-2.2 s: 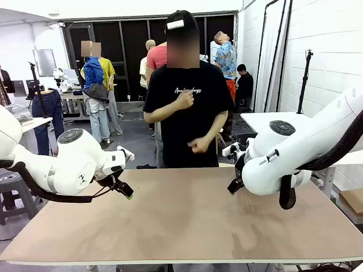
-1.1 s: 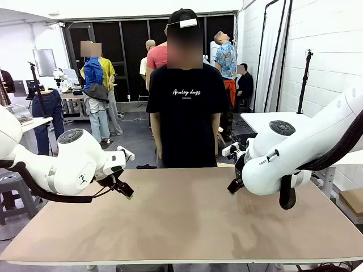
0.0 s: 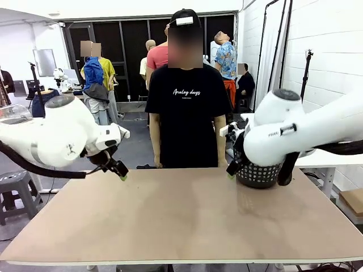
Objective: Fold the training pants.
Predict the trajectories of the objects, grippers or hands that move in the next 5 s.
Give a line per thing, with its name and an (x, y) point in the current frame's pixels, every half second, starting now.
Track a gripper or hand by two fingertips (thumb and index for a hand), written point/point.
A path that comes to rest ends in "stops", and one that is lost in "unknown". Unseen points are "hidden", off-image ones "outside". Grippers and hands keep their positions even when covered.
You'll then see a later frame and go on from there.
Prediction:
gray training pants: (260, 161) (260, 161) (260, 161) (260, 161) (260, 161) (260, 161) (260, 159) (245, 115) (227, 87) (198, 129) (182, 146)
hand on the left: (162, 165)/(160, 171) (175, 166)/(172, 173) (183, 167)/(180, 173) (214, 130)/(216, 135) (240, 135)/(242, 140) (264, 150)/(265, 155) (269, 147)/(271, 150) (234, 96)/(238, 100) (202, 61)/(206, 67) (180, 94)/(182, 99) (166, 94)/(166, 98)
hand on the right: (220, 165)/(222, 171) (226, 164)/(228, 170) (235, 158)/(237, 163) (235, 141)/(238, 146) (234, 137)/(238, 142) (234, 135)/(237, 140) (233, 134)/(236, 139) (235, 148)/(237, 153) (231, 153)/(233, 158) (205, 123)/(208, 128) (190, 102)/(191, 108)
robot's left gripper: (125, 179)/(108, 171) (119, 161)/(101, 152) (117, 156)/(99, 147) stops
robot's right gripper: (245, 166)/(230, 177) (251, 145)/(235, 156) (252, 142)/(236, 153) stops

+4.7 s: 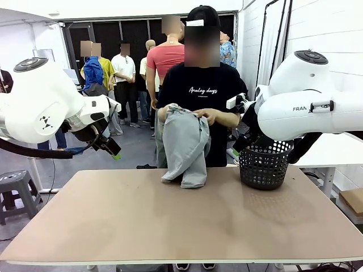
gray training pants: (186, 146) (179, 147) (178, 145) (177, 144) (175, 139) (176, 134) (179, 127) (182, 128) (187, 143) (191, 167) (188, 179)
hand on the left: (171, 107)/(172, 112) (162, 85)/(162, 89) (166, 69)/(168, 72) (164, 58)/(167, 60) (153, 51)/(155, 55) (157, 46)/(153, 50) (151, 52)/(146, 55) (152, 67)/(152, 72) (159, 100)/(162, 105) (167, 136)/(171, 140) (162, 135)/(166, 140)
hand on the right: (195, 112)/(197, 116) (187, 96)/(186, 102) (177, 82)/(174, 88) (174, 72)/(169, 79) (179, 93)/(176, 98) (190, 114)/(186, 118) (206, 100)/(202, 104) (204, 90)/(201, 94) (211, 108)/(209, 113) (221, 137)/(218, 144) (218, 136)/(215, 142)

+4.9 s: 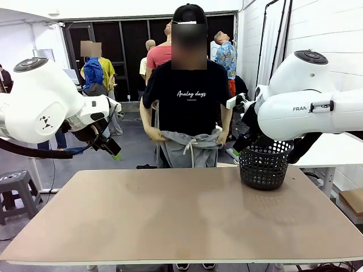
gray training pants: (188, 178) (187, 181) (187, 190) (183, 154) (181, 131) (183, 131) (188, 137) (194, 141) (197, 141) (195, 130) (196, 137)
hand on the left: (163, 134)/(167, 140) (159, 136)/(163, 141) (157, 144)/(159, 150) (140, 86)/(145, 95) (128, 47)/(134, 59) (132, 42)/(137, 52) (148, 51)/(150, 58) (167, 59)/(166, 64) (180, 61)/(177, 67) (172, 42)/(170, 52) (182, 57)/(184, 62)
hand on the right: (218, 135)/(216, 142) (216, 138)/(213, 143) (215, 146)/(210, 151) (221, 86)/(215, 95) (224, 45)/(217, 55) (221, 40)/(215, 53) (216, 47)/(210, 62) (211, 53)/(205, 65) (207, 55)/(201, 65) (213, 46)/(204, 54) (202, 54)/(196, 61)

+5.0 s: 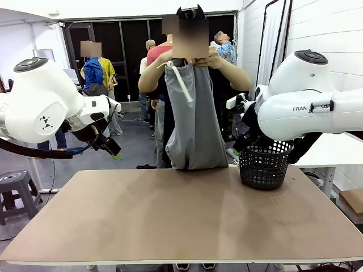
gray training pants: (196, 137) (190, 124) (187, 122) (185, 122) (184, 123) (183, 126) (183, 128) (183, 133) (186, 136) (182, 143) (177, 147)
hand on the left: (182, 57)/(184, 62) (178, 40)/(175, 45) (171, 39)/(169, 45) (173, 39)/(171, 44) (174, 40)/(172, 45) (173, 42)/(171, 48) (171, 44)/(170, 51) (177, 54)/(177, 60) (176, 69)/(174, 77) (168, 80)/(166, 88) (162, 84)/(160, 92)
hand on the right: (202, 54)/(196, 61) (207, 118)/(201, 122) (209, 139)/(205, 145) (209, 147)/(204, 153) (207, 146)/(201, 152) (209, 153)/(205, 159) (213, 161)/(214, 167) (210, 92)/(210, 97) (199, 71)/(194, 76) (190, 76)/(184, 82) (188, 92)/(182, 98)

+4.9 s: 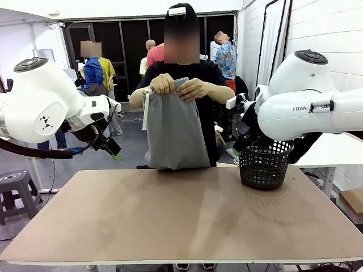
gray training pants: (176, 148) (178, 142) (179, 139) (180, 139) (183, 141) (184, 142) stops
hand on the left: (161, 87)/(158, 94) (165, 75)/(166, 83) (166, 69)/(170, 77) (166, 73)/(169, 81) (169, 78)/(172, 87) (171, 79)/(174, 88) (171, 81)/(175, 90) (172, 82)/(176, 91) (173, 82)/(177, 91) stops
hand on the right: (184, 83)/(177, 90) (205, 125)/(204, 131) (224, 153)/(226, 158) (233, 157)/(234, 162) (236, 157)/(237, 163) (236, 156)/(237, 161) (234, 158)/(235, 164) stops
robot's left gripper: (118, 157)/(99, 148) (118, 157)/(99, 148) (118, 157)/(99, 148) (118, 157)/(99, 148) (118, 157)/(99, 148) (118, 157)/(99, 148) (113, 156)/(102, 141) (112, 160)/(107, 142) (115, 163)/(111, 146) (116, 160)/(113, 142) (133, 161)/(135, 142)
robot's right gripper: (252, 142)/(236, 153) (252, 142)/(236, 153) (252, 142)/(236, 153) (252, 142)/(236, 153) (252, 142)/(236, 153) (252, 142)/(236, 153) (251, 139)/(244, 155) (254, 136)/(252, 155) (252, 137)/(249, 155) (249, 138)/(247, 156) (235, 134)/(234, 152)

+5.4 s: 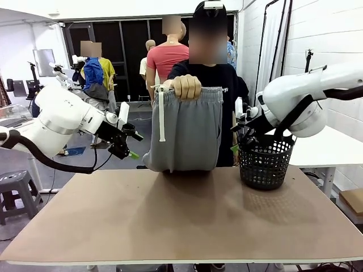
robot's left gripper: (138, 157)/(142, 140) (143, 160)/(145, 144) (144, 159)/(146, 143) (152, 158)/(154, 142) (153, 154)/(155, 137) (158, 148)/(159, 131) (163, 145)/(163, 129) (169, 136)/(167, 122) (169, 136)/(167, 121) (176, 129)/(173, 117) (180, 120)/(176, 110)
robot's right gripper: (232, 132)/(232, 149) (228, 132)/(228, 148) (224, 130)/(223, 146) (223, 138)/(222, 154) (216, 138)/(216, 154) (210, 136)/(210, 152) (203, 126)/(205, 143) (205, 122)/(208, 138) (205, 122)/(208, 138) (203, 112)/(205, 128) (201, 108)/(203, 122)

